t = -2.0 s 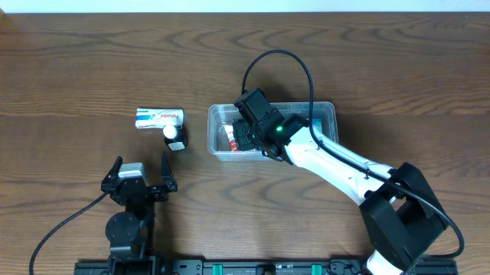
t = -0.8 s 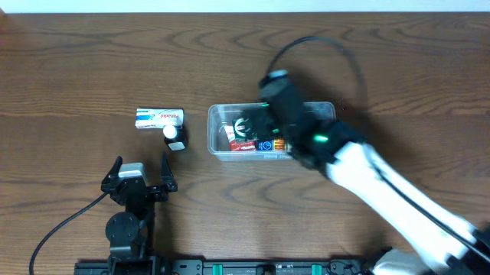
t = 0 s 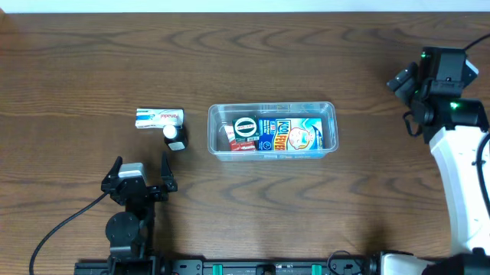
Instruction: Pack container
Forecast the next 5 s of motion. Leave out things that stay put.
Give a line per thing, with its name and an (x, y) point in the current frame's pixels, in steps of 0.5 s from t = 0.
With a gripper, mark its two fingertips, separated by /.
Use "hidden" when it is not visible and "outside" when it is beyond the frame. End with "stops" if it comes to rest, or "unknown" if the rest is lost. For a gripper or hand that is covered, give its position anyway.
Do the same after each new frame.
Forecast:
white Panadol box: (159, 118) (159, 118) (159, 118) (159, 118) (159, 118) (159, 118) (159, 118) (159, 118) (159, 120) (157, 118) (143, 111)
robot's left gripper: (122, 158)/(163, 154) (136, 159)/(173, 156) (132, 139)/(172, 133) (134, 113)/(174, 106) (131, 103)/(167, 85) (130, 118)/(147, 85) (141, 132)/(156, 101) (154, 137)/(168, 109) (156, 136)/(166, 117) (153, 132)/(160, 121) (142, 131)/(149, 120)
robot's right gripper: (406, 79)/(435, 109) (393, 81)/(421, 110) stops

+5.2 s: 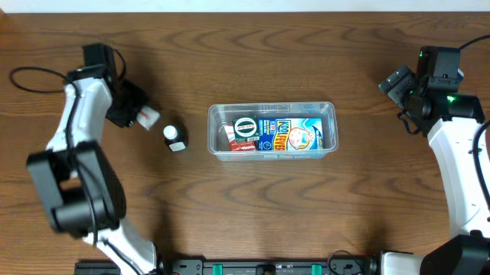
white Panadol box: (138, 108) (159, 78) (229, 82) (284, 91) (283, 116) (281, 141) stops
robot's left gripper: (135, 116)/(144, 104) (164, 80)/(176, 74) (242, 91)/(253, 95) (280, 120)/(287, 128) (286, 125)/(290, 139) (289, 123)/(291, 141) (288, 103)/(297, 134) (187, 69)/(229, 81) (141, 104)/(183, 103) (150, 124)/(188, 121) (158, 135)/(185, 131)

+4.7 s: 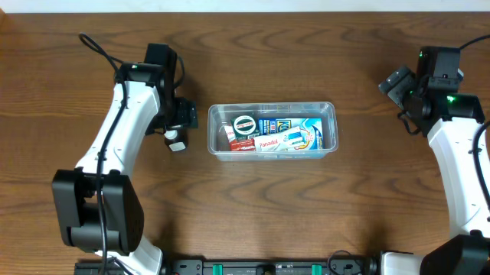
dark bottle with white cap: (175, 137) (175, 137) (175, 137) (175, 137) (176, 137) (177, 136) (174, 125) (183, 111) (210, 104) (223, 107) (222, 115)
robot's left gripper: (154, 130)/(189, 126) (158, 137)/(184, 132) (159, 137)/(185, 130) (160, 135)/(184, 128) (163, 139)/(183, 133) (169, 136)/(178, 133) (166, 131)/(176, 129) (170, 115)/(179, 110) (212, 100)/(221, 95) (213, 108)/(221, 102) (210, 112)/(222, 101)

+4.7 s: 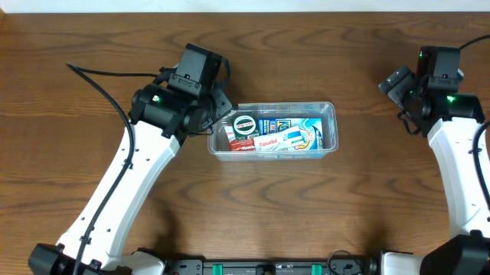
dark bottle with white cap: (222, 109) (222, 118) (221, 128) (220, 137) stops
robot's left gripper: (212, 110)/(220, 104) (211, 112)/(222, 101) (214, 115)/(222, 105) (207, 128)/(229, 95) (182, 139)/(210, 111) (119, 107)/(155, 83) (56, 77)/(109, 61) (87, 124)/(134, 114) (106, 152)/(148, 144) (116, 161)/(155, 152) (115, 160)/(155, 153)

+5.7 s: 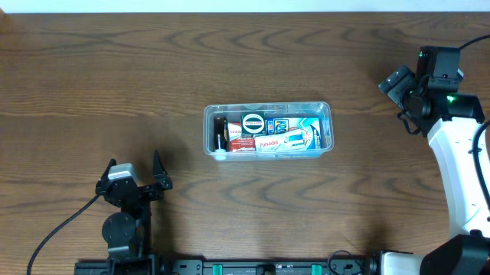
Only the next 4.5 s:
robot's right gripper: (393, 82)/(421, 111) (387, 81)/(426, 94) (363, 139)/(405, 138) (359, 151)/(399, 149) stops

